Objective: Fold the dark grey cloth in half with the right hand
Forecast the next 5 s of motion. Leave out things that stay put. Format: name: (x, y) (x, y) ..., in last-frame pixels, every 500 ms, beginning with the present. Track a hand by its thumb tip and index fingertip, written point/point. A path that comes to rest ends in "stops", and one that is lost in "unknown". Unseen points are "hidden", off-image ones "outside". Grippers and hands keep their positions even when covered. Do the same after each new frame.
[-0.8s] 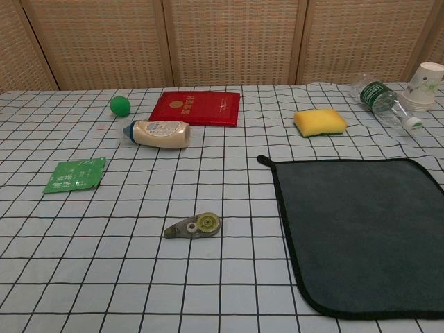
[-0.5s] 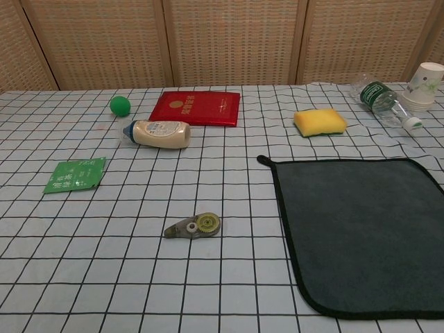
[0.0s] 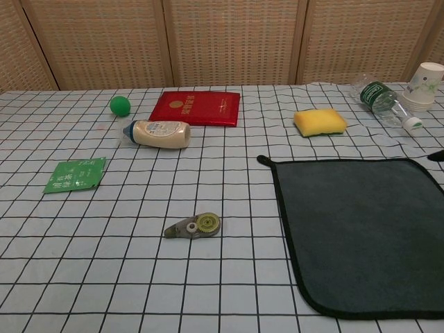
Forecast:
dark grey and yellow cloth: (370, 234) (370, 234) (370, 234) (370, 234) (370, 233) (369, 227) (367, 214) (366, 200) (366, 193) (366, 188) (367, 187)
right robot hand: outside (443, 296)/(414, 266) (443, 319)/(410, 290) (440, 317)/(410, 291) (431, 303)/(411, 287) (415, 272)/(402, 263) (387, 224)/(378, 215) (362, 183)/(355, 173) (353, 168)/(346, 159) (350, 162)/(345, 153) (355, 161)/(350, 153)

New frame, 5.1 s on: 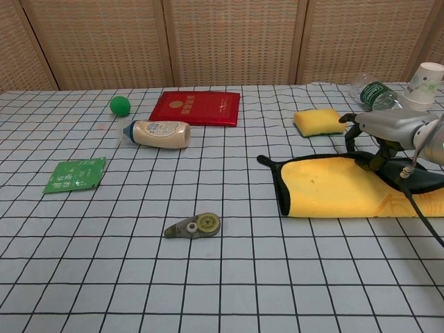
right robot hand: (356, 161)/(351, 153) (354, 160)/(350, 151) (360, 176)/(327, 117) (396, 177)/(365, 136) (428, 210)/(404, 179) (419, 204)/(401, 187) (415, 193)/(407, 186) (412, 169)/(406, 165) (414, 158)/(409, 152) (418, 155)/(409, 137) (425, 157)/(399, 91)

